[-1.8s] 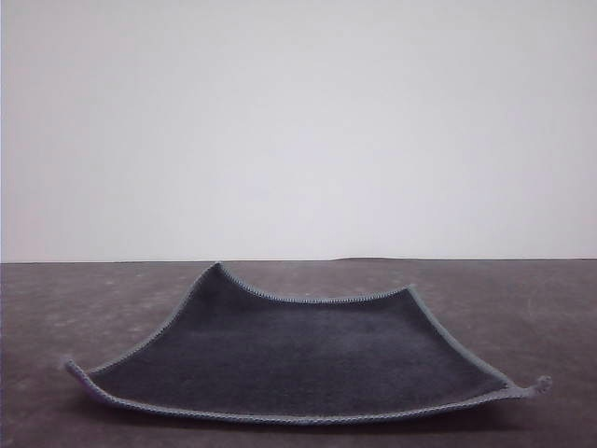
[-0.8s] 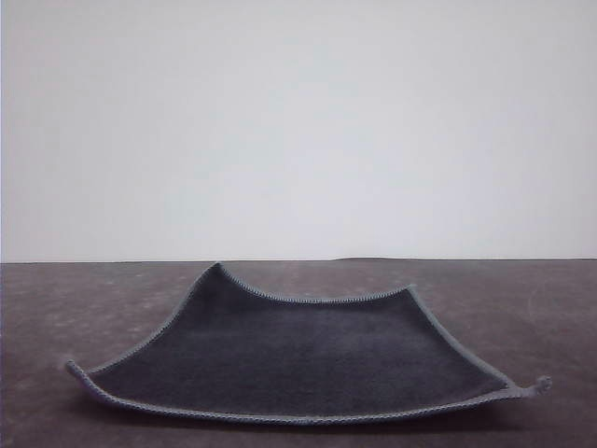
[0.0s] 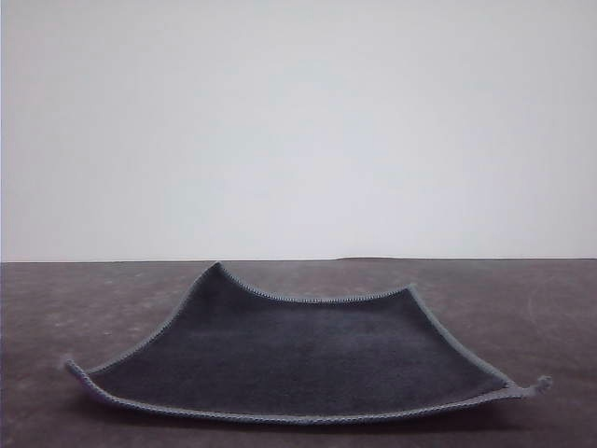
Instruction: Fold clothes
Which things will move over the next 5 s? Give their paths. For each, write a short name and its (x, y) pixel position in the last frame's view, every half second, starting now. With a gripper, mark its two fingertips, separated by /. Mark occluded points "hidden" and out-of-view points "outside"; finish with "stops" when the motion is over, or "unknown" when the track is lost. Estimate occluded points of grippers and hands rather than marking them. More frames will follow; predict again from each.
robot's left gripper: outside outside (64, 118)/(66, 116) (132, 237)/(134, 236) (132, 245)/(158, 230) (150, 251)/(174, 235) (196, 272)/(217, 254) (224, 284)/(245, 266) (223, 287)/(244, 269) (212, 298)/(238, 279) (211, 300)/(212, 299)
robot's right gripper: outside outside (516, 119)/(517, 119) (471, 219)/(472, 219) (443, 221)/(480, 243) (433, 217)/(468, 239) (395, 262)/(428, 287) (383, 277)/(412, 300) (373, 283)/(391, 299) (373, 284)/(391, 299) (386, 293)/(386, 293)

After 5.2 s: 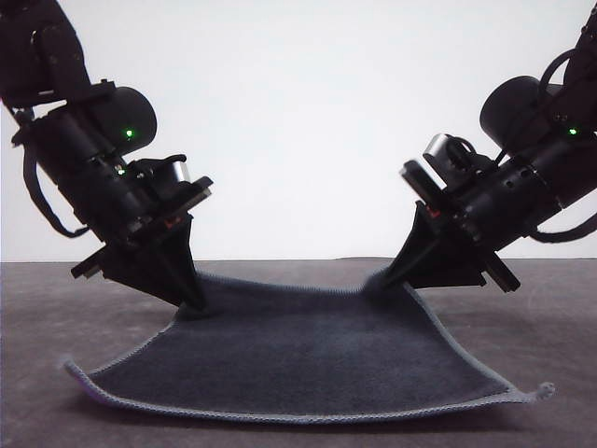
purple and grey cloth: (299, 353) (298, 348) (296, 342) (295, 337) (286, 356) (277, 376) (275, 380) (275, 380) (275, 380) (275, 380) (258, 373)
robot's left gripper: (203, 308)/(203, 308) (186, 287)/(187, 286) (160, 289)/(163, 287) (138, 291)/(140, 288) (101, 309)/(144, 265) (103, 306)/(157, 246) (131, 197)/(168, 148) (48, 179)/(93, 142) (23, 189)/(70, 157) (41, 181)/(85, 144) (45, 178)/(88, 141)
robot's right gripper: (382, 287)/(382, 287) (397, 291)/(397, 291) (417, 298)/(417, 298) (439, 299)/(440, 301) (413, 268)/(442, 317) (416, 257)/(452, 319) (450, 145)/(476, 205) (571, 67)/outside (577, 187)/outside (458, 286)/(512, 332) (418, 343)/(453, 380)

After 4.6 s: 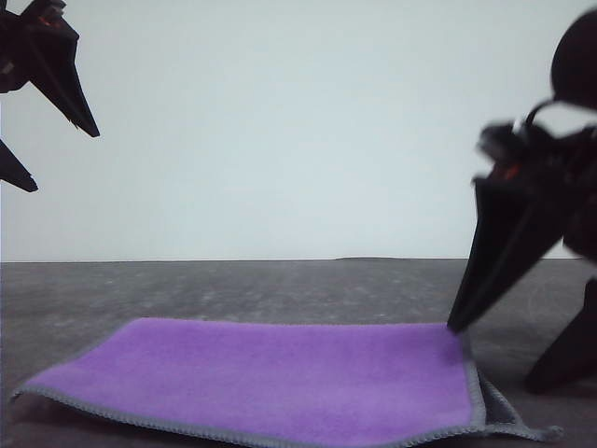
purple and grey cloth: (275, 380) (252, 370) (230, 361) (213, 359) (198, 361) (184, 363) stops
robot's left gripper: (44, 179)/(87, 141) (45, 178)/(88, 141) (45, 178)/(88, 141) (45, 178)/(88, 141) (45, 178)/(88, 141) (45, 178)/(88, 141) (45, 178)/(88, 141) (48, 177)/(90, 140) (49, 177)/(90, 140) (65, 163)/(73, 156) (68, 160)/(69, 159)
robot's right gripper: (458, 326)/(514, 371) (437, 366)/(445, 374) (368, 283)/(368, 283) (253, 264)/(253, 264) (175, 243)/(175, 243) (146, 217)/(175, 267) (145, 216)/(174, 266) (323, 199)/(348, 232) (525, 246)/(562, 259) (558, 254)/(558, 254) (557, 253)/(557, 254)

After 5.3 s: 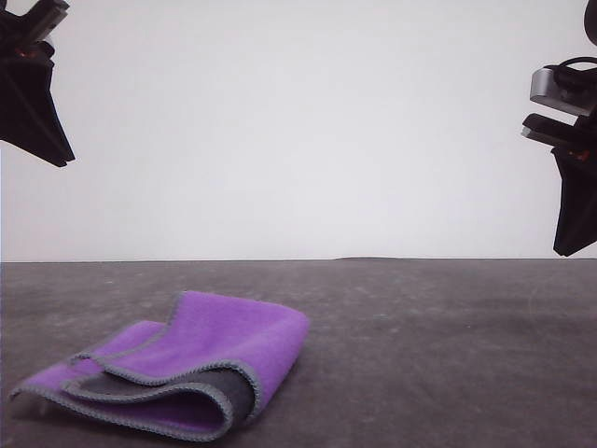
robot's left gripper: (68, 160)/(69, 159) (30, 143)/(32, 143) outside outside outside stops
robot's right gripper: (557, 253)/(557, 254) (556, 252)/(557, 253) (556, 252)/(557, 253) (556, 252)/(556, 253) (556, 252)/(556, 252) (551, 248)/(552, 248) (545, 235)/(546, 235) outside outside outside outside

